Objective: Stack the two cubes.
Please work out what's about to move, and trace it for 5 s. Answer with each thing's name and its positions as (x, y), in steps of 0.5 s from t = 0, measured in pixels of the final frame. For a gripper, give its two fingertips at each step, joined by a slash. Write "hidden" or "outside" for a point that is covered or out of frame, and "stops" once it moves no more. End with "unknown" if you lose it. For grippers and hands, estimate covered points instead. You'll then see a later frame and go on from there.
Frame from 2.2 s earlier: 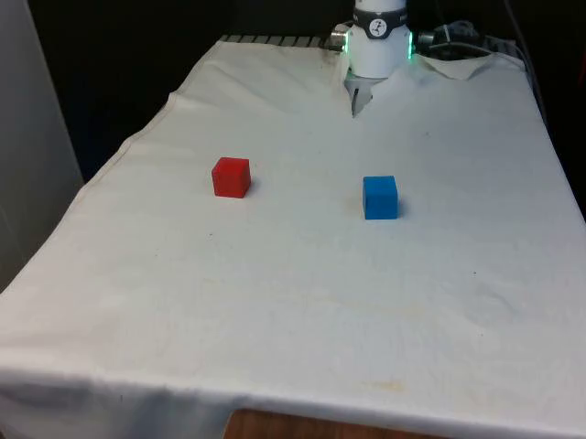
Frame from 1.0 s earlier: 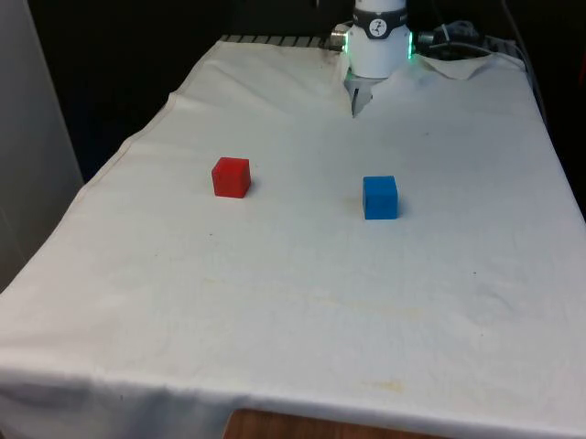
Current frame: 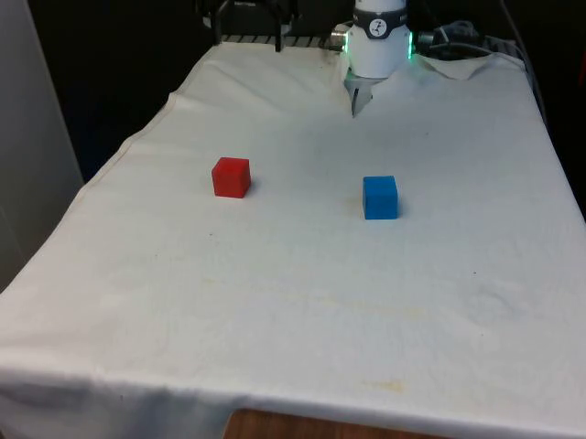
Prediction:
black two-finger gripper: (216, 44)/(278, 50) (210, 69)/(269, 76) (209, 92)/(266, 98) (214, 114)/(269, 118) (209, 134)/(264, 138) (202, 148)/(255, 153) (201, 160)/(254, 164) (203, 170)/(254, 174) (205, 176)/(252, 179) (208, 180)/(250, 184) (212, 183)/(247, 187)

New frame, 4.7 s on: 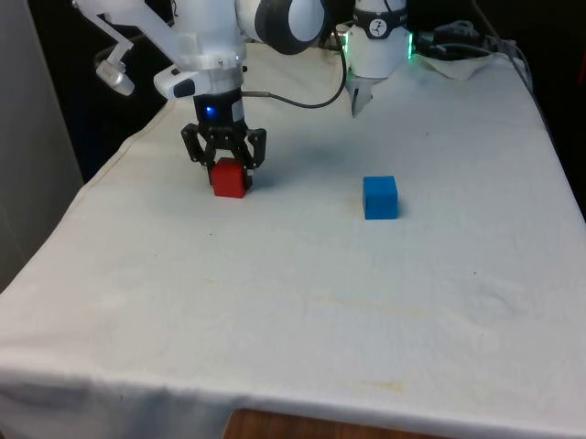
red cube: (231, 177) (229, 177) (233, 167) (237, 159) (241, 150) (248, 145) (268, 138) (293, 135) (321, 140) (349, 144) (369, 152)
black two-finger gripper: (211, 183)/(248, 187) (212, 183)/(246, 187) (217, 174)/(252, 177) (220, 165)/(256, 169) (223, 156)/(260, 161) (229, 152)/(267, 157) (248, 144)/(287, 150) (272, 142)/(313, 146) (301, 148)/(341, 151) (330, 154)/(369, 155) (349, 162)/(389, 163)

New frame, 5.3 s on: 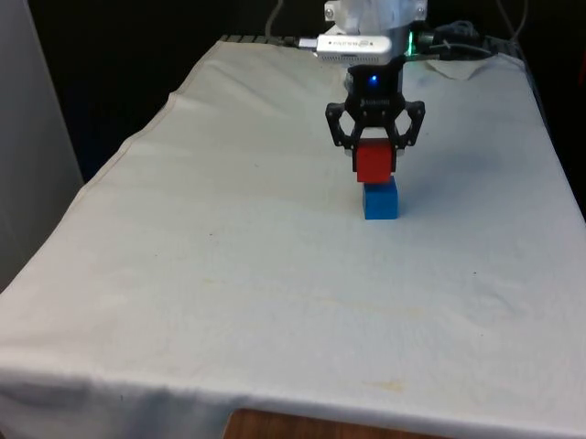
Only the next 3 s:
black two-finger gripper: (354, 170)/(394, 171) (357, 181)/(396, 181) (360, 180)/(399, 180) (354, 176)/(408, 176) (346, 162)/(406, 161) (337, 145)/(401, 143) (331, 134)/(397, 133)

